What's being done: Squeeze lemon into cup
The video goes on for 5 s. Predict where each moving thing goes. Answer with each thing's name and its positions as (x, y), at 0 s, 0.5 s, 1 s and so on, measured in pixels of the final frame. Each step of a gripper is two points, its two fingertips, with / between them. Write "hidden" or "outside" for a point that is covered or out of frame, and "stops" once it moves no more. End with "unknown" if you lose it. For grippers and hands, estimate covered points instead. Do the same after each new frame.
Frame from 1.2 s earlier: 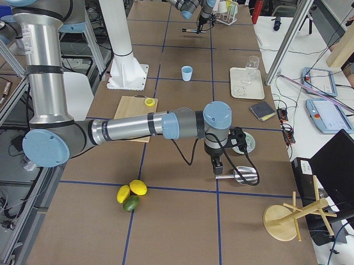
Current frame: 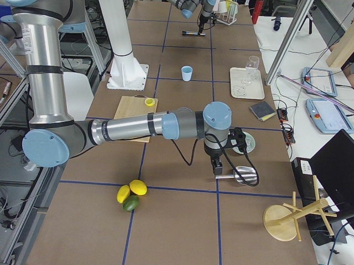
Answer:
robot's left gripper: (199, 27)/(198, 34) (207, 17)/(206, 23) outside/(213, 5) outside outside outside outside stops
robot's right gripper: (211, 152)/(216, 171) (212, 152)/(216, 171) (209, 158)/(212, 178) (205, 162)/(207, 182) (194, 159)/(195, 179) stops

